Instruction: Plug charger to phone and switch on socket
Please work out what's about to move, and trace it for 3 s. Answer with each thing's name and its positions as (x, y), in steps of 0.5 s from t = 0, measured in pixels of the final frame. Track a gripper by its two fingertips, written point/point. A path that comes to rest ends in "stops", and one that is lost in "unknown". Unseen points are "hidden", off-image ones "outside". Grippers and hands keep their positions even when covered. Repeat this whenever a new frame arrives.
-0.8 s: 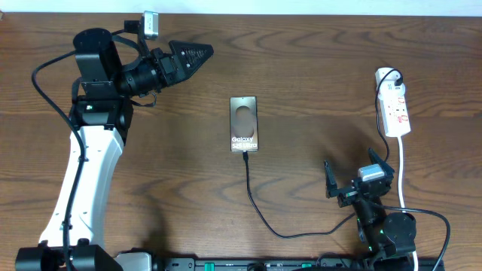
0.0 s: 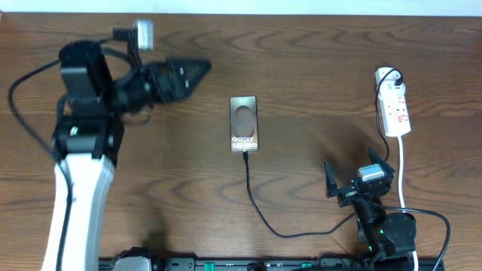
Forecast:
robot's left gripper: (188, 69)/(210, 69) (172, 123)/(206, 140) (164, 142)/(200, 160) (139, 151)/(179, 158) (127, 154)/(168, 155) stops

